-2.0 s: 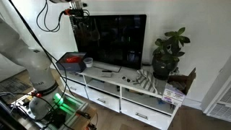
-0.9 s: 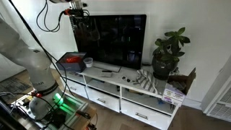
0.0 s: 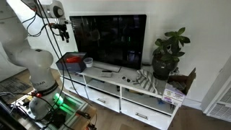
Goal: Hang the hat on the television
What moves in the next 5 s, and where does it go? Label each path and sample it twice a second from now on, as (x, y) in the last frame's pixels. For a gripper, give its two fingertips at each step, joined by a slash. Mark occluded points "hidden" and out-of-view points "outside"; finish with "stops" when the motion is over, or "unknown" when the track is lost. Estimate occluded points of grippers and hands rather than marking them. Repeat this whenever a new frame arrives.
red hat: (73, 60) (73, 60) (73, 60) (73, 60) (73, 60) (73, 60) (73, 60) (73, 60) (73, 59) (70, 56) (68, 52)
gripper: (68, 42)/(64, 41) (69, 47)/(66, 45) (71, 47)/(68, 45) (72, 53)/(70, 50) (74, 57)/(72, 54) (75, 58)/(74, 55) (75, 58)/(75, 57) (76, 59)/(75, 58) (75, 57)/(75, 57) (71, 52)/(71, 52) (68, 46)/(68, 46)

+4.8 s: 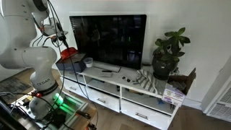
red hat: (69, 53) (68, 49) (66, 45) (65, 40) (63, 31) (61, 22) (60, 15) (64, 17) (66, 20) (67, 22) (69, 23)
gripper: (69, 49)/(69, 49) (66, 41)/(66, 41) (63, 37)/(62, 37) (62, 36)/(62, 36) (57, 26)/(57, 26) (55, 16)/(54, 16) (56, 11)/(55, 11) (60, 13)/(60, 13) (62, 16)/(62, 16) (64, 19)/(63, 18) (64, 19)/(62, 18)

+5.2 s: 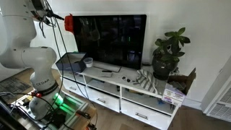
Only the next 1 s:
gripper: (64, 19)/(61, 18) (60, 22)/(56, 20) (54, 27)/(50, 26)

